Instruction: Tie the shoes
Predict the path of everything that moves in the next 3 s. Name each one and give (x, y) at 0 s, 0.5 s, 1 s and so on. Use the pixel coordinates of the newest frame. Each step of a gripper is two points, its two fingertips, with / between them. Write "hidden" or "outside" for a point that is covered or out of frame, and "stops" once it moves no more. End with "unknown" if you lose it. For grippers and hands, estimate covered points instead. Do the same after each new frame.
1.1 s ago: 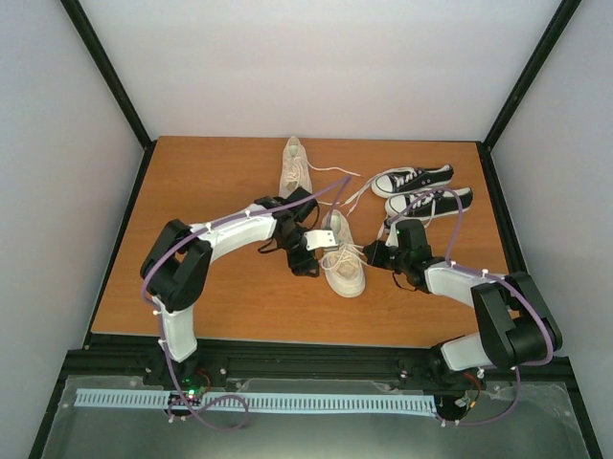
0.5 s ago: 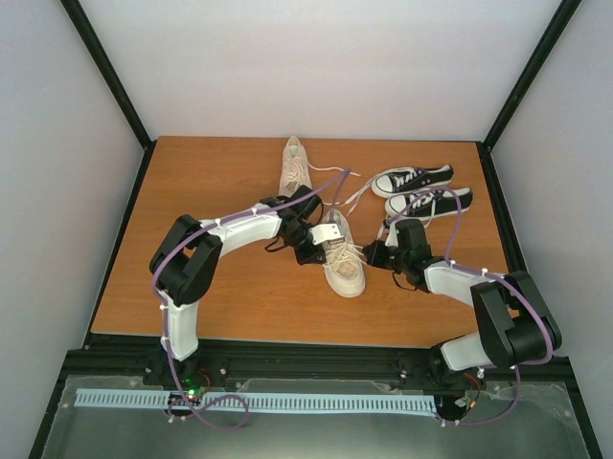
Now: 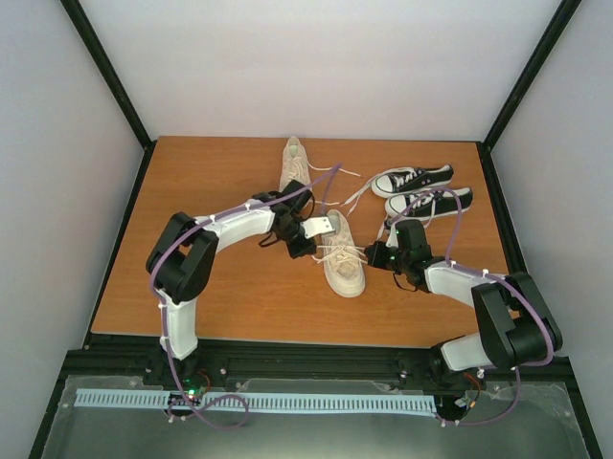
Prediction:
robot's left gripper: (313, 251)/(313, 252) (307, 248)/(308, 249) (296, 236)/(301, 252) (284, 236)/(291, 253) (283, 243)/(289, 259) (212, 195)/(239, 210) (182, 211)/(214, 215)
robot's right gripper: (366, 251)/(367, 251) (364, 253)/(365, 253) (373, 243)/(383, 245) (360, 267)/(370, 267) (361, 262)/(371, 262) (419, 216)/(451, 229) (428, 223)/(461, 236)

